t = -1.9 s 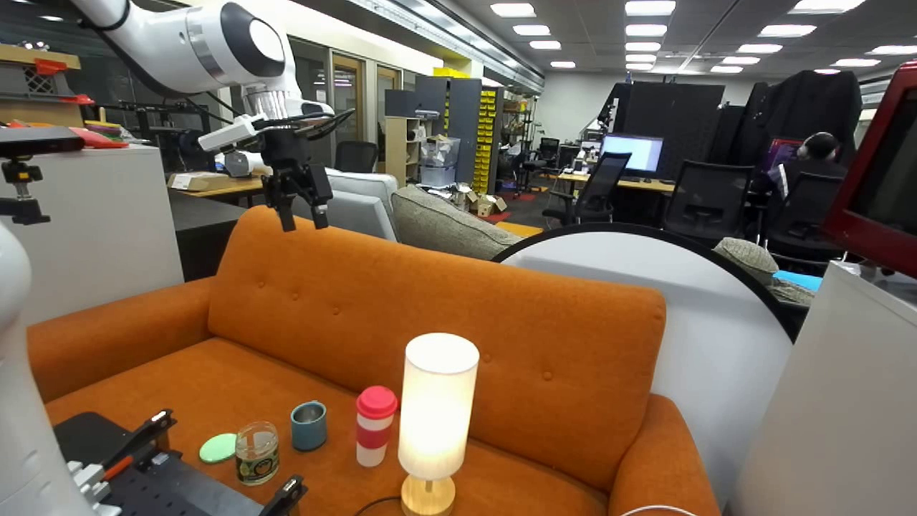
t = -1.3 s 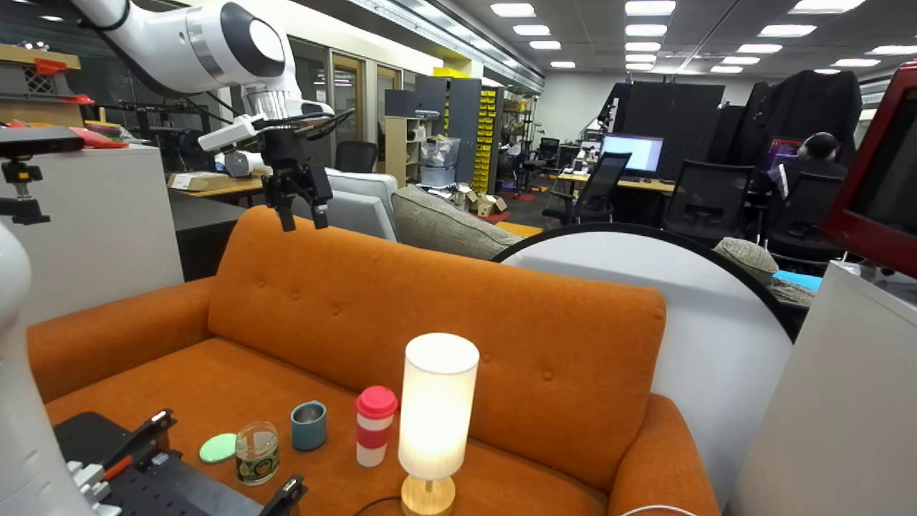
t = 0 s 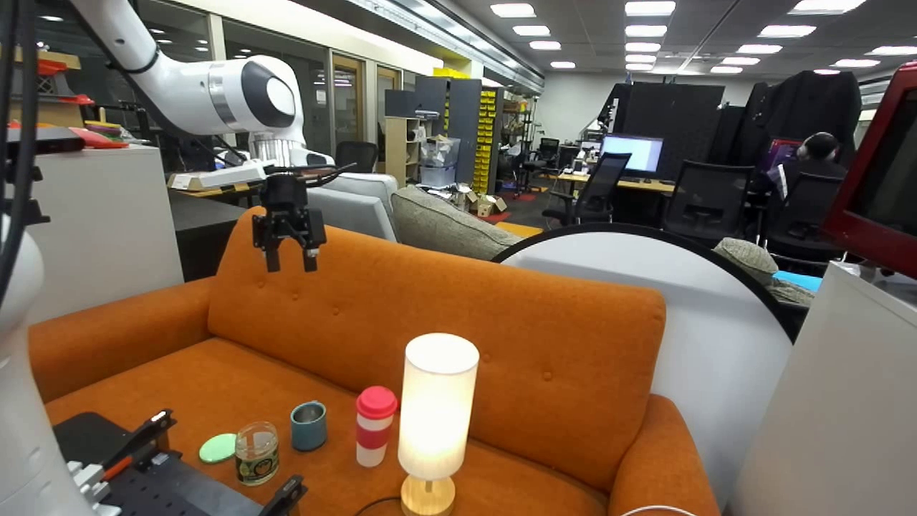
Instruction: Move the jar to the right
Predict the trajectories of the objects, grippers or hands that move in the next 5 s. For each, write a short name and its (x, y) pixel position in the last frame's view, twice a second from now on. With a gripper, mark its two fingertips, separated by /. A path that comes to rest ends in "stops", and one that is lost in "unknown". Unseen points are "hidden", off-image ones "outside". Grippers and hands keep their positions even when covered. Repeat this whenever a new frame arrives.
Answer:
gripper: (312, 270)/(277, 271) (311, 282)/(274, 283) (309, 284)/(271, 285) (311, 300)/(269, 302) (311, 299)/(269, 301) (302, 304)/(258, 309) (293, 319)/(246, 326) (292, 319)/(245, 326) (283, 344)/(236, 350) (280, 374)/(232, 379) (280, 372)/(232, 377)

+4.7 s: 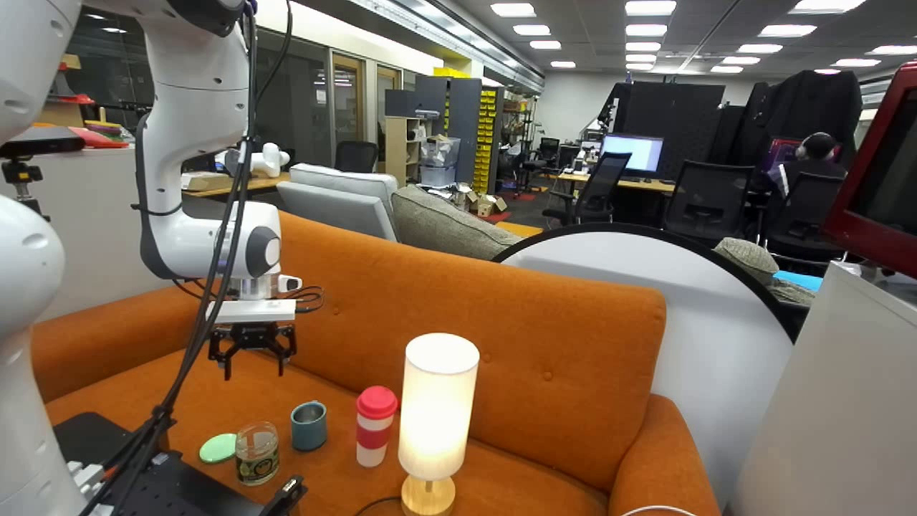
gripper: (280, 372)/(232, 377) (279, 378)/(231, 382) (293, 398)/(247, 401) (291, 403)/(246, 406) (286, 406)/(242, 408) (291, 426)/(249, 428) (298, 427)/(257, 429) (301, 438)/(260, 439) (297, 449)/(270, 450) (288, 452)/(283, 452) (281, 449)/(277, 449)

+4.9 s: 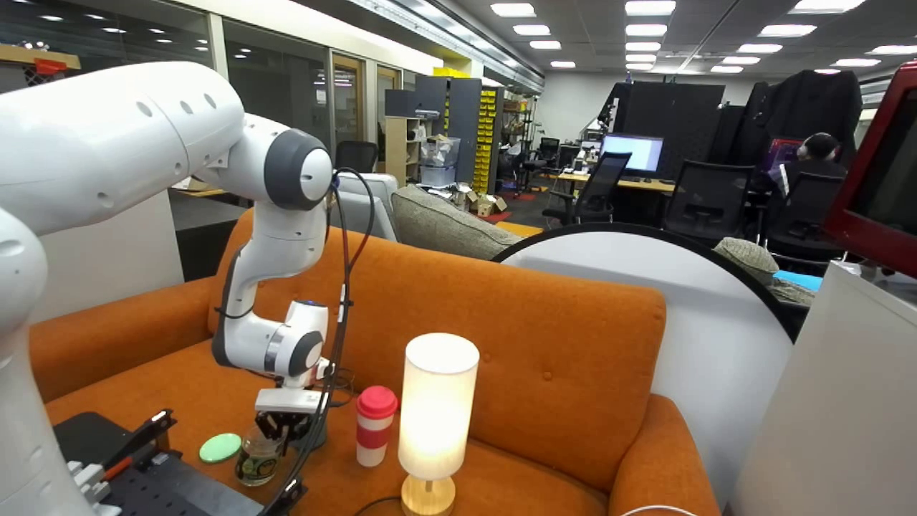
glass jar with green label: (261, 454) (268, 433) (283, 439) (300, 446) (314, 454) (321, 459) (331, 468) stops
gripper: (284, 452)/(280, 452) (289, 432)/(285, 432) (308, 441)/(304, 440) (321, 455)/(318, 454) (329, 460)/(326, 458) (335, 469)/(332, 466) (340, 478)/(336, 473) (346, 473)/(333, 455) (356, 456)/(337, 433) (339, 437)/(319, 416) (321, 420)/(298, 401)

